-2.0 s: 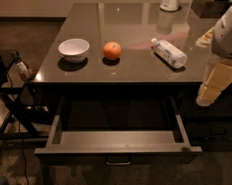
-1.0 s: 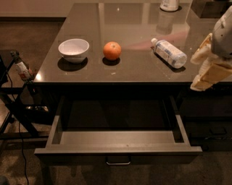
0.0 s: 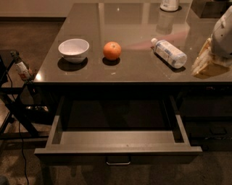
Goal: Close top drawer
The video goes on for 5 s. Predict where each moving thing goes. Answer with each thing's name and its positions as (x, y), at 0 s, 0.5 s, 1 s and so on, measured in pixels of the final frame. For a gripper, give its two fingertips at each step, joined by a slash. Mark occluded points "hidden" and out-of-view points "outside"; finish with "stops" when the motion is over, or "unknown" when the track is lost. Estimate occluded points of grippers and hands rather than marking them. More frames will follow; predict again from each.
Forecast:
robot gripper with yellow fingers: (193, 70)/(194, 74) (195, 70)/(196, 75) (200, 82)/(201, 87) (206, 100)/(207, 105) (207, 113)/(208, 119) (205, 126)/(206, 131) (202, 141)/(203, 146) (192, 157)/(193, 162) (186, 163)/(188, 168) (182, 166)/(183, 171) (177, 164)/(178, 169)

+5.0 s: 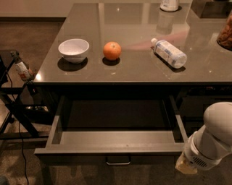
dark drawer with metal handle: (118, 128) (118, 127) (118, 125) (118, 122) (118, 121) (118, 119) (117, 113) (117, 111) stops
robot gripper with yellow fingers: (177, 164)/(178, 169) (173, 159)/(174, 164) (170, 152)/(171, 156) (168, 147)/(169, 152) (167, 146)/(169, 150) (168, 141)/(168, 155) (173, 129)/(165, 171) (172, 129)/(165, 169) (169, 136)/(165, 162) (167, 142)/(167, 154) (166, 144)/(167, 148)

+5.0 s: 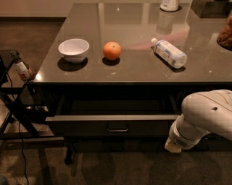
dark drawer with metal handle: (117, 111) (117, 111) (117, 111) (117, 111) (117, 111) (117, 111) (117, 110) (117, 106) (117, 102) stops
robot gripper with yellow fingers: (166, 144)/(167, 148) (163, 137)/(164, 141) (162, 132)/(163, 135) (161, 129)/(162, 132) (160, 128)/(162, 132) (160, 127)/(161, 131) (162, 120)/(159, 138) (163, 116)/(158, 141) (163, 112)/(157, 143) (160, 122)/(160, 135) (159, 124)/(160, 129)

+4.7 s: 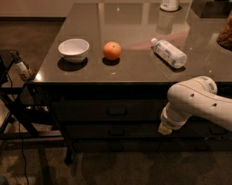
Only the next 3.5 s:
robot gripper with yellow fingers: (160, 126)/(161, 132) (159, 124)/(160, 128) (157, 120)/(158, 123) (156, 115)/(157, 119) (155, 110)/(156, 114) (155, 107)/(156, 111) stops

